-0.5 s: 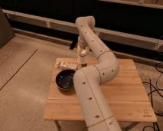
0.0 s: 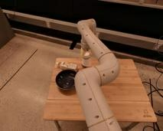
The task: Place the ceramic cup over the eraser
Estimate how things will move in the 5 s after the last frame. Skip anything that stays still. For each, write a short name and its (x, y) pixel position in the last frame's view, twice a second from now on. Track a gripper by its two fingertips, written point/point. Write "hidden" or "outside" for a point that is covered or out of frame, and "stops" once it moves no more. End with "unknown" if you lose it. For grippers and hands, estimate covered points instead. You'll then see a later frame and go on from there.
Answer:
white ceramic cup: (86, 60) (85, 60) (84, 61) stops
robot's right gripper: (87, 57)/(88, 57) (85, 57)/(86, 57) (84, 58)/(84, 58) (84, 60)/(85, 60) (84, 59)/(85, 59) (85, 58)/(86, 58) (83, 59)/(86, 58) (79, 61)/(89, 57) (78, 61)/(89, 56) (77, 58)/(89, 53) (75, 51)/(87, 46)

